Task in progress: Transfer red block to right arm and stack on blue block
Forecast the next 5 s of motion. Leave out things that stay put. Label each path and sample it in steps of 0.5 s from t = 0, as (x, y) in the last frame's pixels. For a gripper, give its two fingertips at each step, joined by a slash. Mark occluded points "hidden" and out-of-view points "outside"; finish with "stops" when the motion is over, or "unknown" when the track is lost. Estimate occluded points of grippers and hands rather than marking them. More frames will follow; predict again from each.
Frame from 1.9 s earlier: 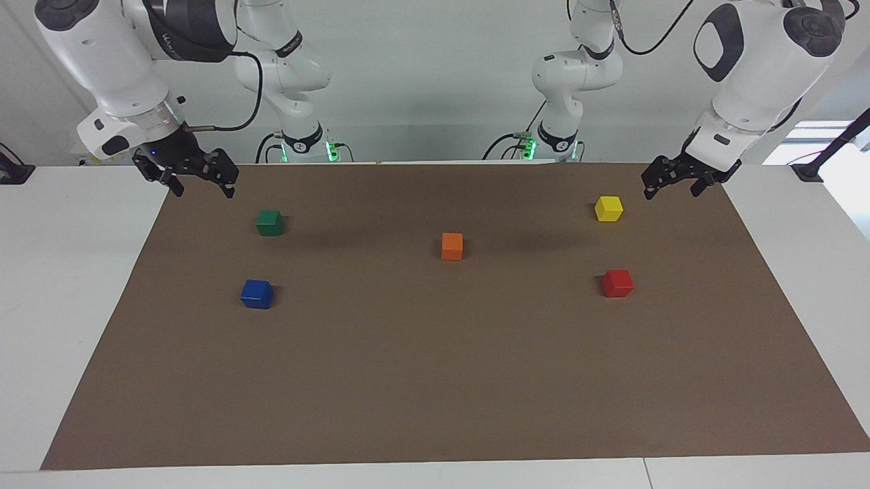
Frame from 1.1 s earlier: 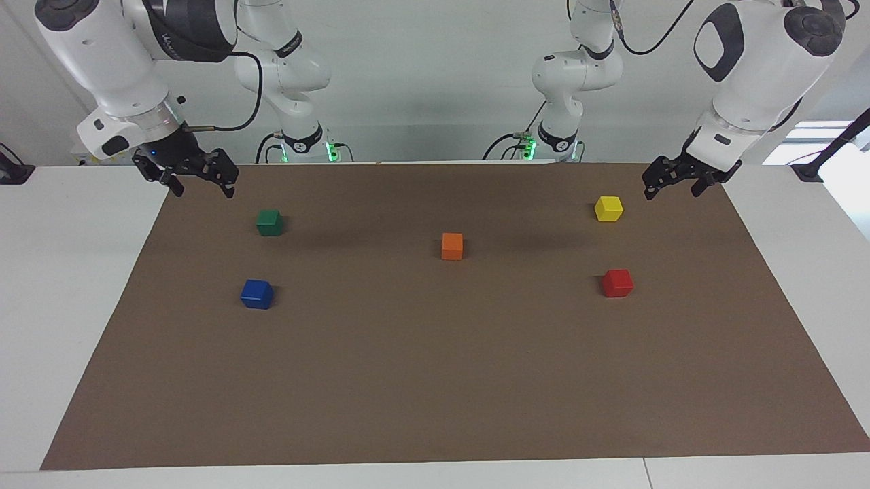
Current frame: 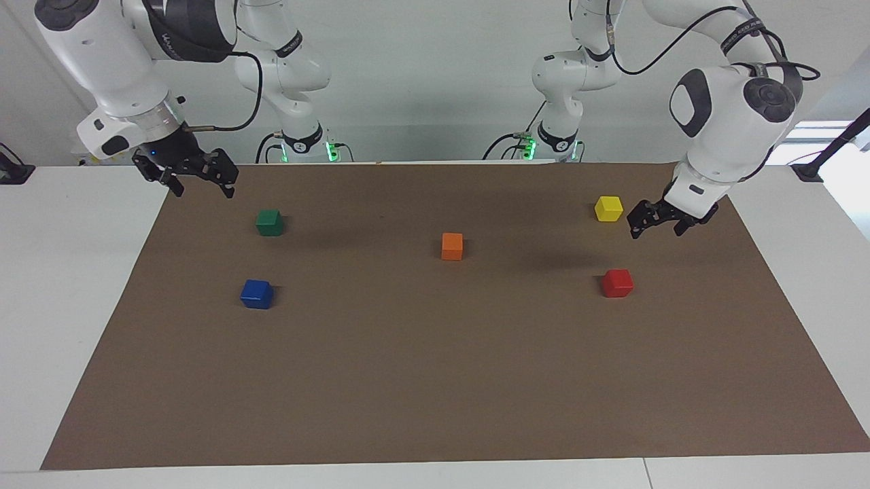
red block: (617, 283) (617, 283) (617, 283) (617, 283) (617, 283) (617, 283) (608, 276) (586, 263) (556, 237) (519, 217) (481, 208)
robot's left gripper: (635, 236)/(676, 233) (619, 255)/(658, 253) (608, 267)/(645, 265) (602, 281)/(637, 279) (601, 286)/(636, 284) (607, 287)/(626, 285) (602, 283)/(616, 274) (585, 274)/(585, 257) (567, 253)/(557, 231) (527, 230)/(517, 206) (486, 228)/(475, 204)
robot's right gripper: (182, 192)/(229, 194) (182, 192)/(229, 194) (182, 192)/(229, 194) (197, 194)/(243, 192) (255, 203)/(291, 189) (312, 206)/(327, 184) (344, 192)/(336, 171) (366, 193)/(346, 170) (387, 203)/(360, 183) (411, 217)/(386, 197) (427, 222)/(403, 199)

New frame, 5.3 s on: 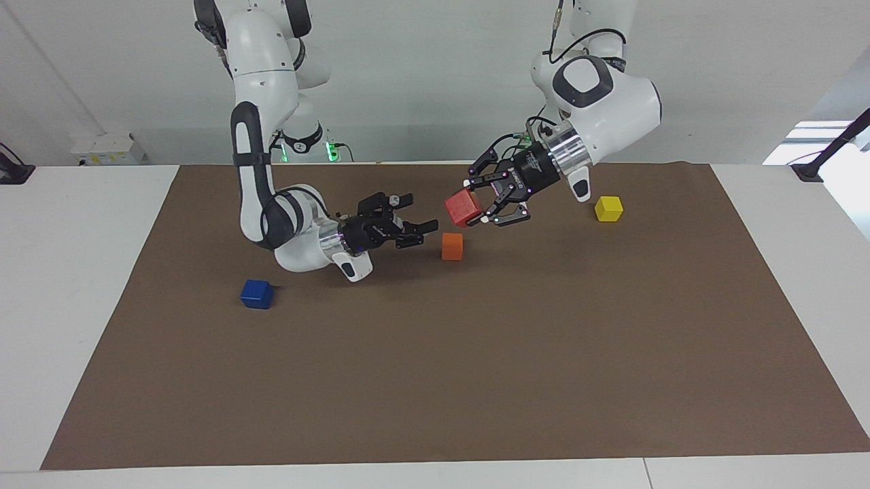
red block: (464, 208) (448, 202) (446, 201) (447, 206) (447, 209) (445, 216) (443, 225) (408, 235) (341, 237) (270, 246) (235, 263)
robot's left gripper: (468, 223)/(456, 199) (452, 218)/(444, 197) (448, 213)/(444, 194) (450, 220)/(445, 201) (449, 222)/(445, 203) (457, 227)/(449, 194) (498, 233)/(487, 198) (544, 235)/(536, 202) (580, 229)/(580, 202) (598, 224)/(616, 207) (612, 218)/(641, 213)
robot's right gripper: (436, 223)/(413, 199) (456, 225)/(436, 198) (458, 226)/(438, 199) (457, 224)/(445, 207) (456, 226)/(445, 209) (452, 232)/(442, 215) (448, 241)/(439, 223) (412, 251)/(411, 233) (330, 252)/(339, 237) (252, 259)/(274, 251) (213, 264)/(242, 262)

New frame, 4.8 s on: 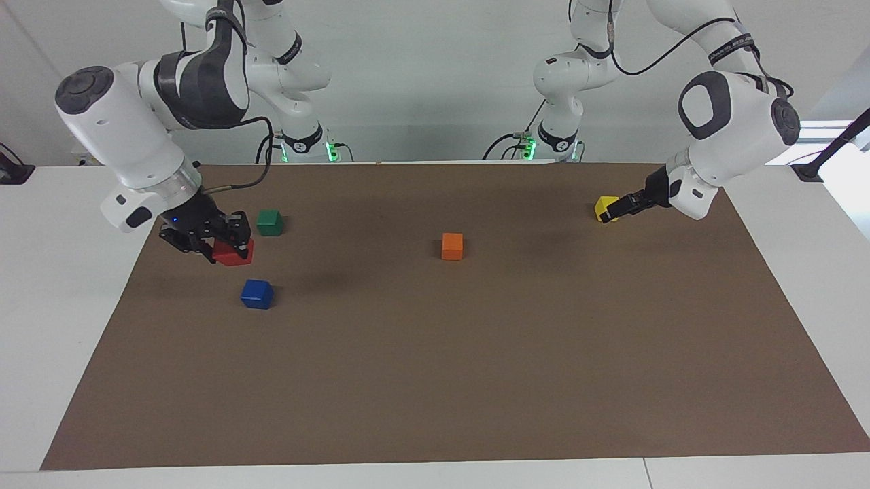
red block: (234, 250) (238, 275) (244, 281) (241, 277) (246, 282) stops
robot's left gripper: (604, 220)/(630, 212) (626, 216)/(658, 211) (647, 203)/(685, 197) (648, 196)/(689, 192) (651, 193)/(692, 188) (649, 190)/(690, 185) (648, 191)/(689, 186) (647, 191)/(688, 187) (649, 190)/(690, 186) (649, 189)/(690, 185) (641, 193)/(683, 190)
robot's right gripper: (217, 258)/(244, 255) (223, 288)/(251, 285) (230, 290)/(256, 288) (227, 282)/(251, 282) (231, 287)/(255, 288) (232, 289)/(255, 291) (232, 290)/(255, 291) (224, 286)/(263, 288) (218, 269)/(259, 271) (204, 208)/(249, 210) (200, 188)/(246, 189)

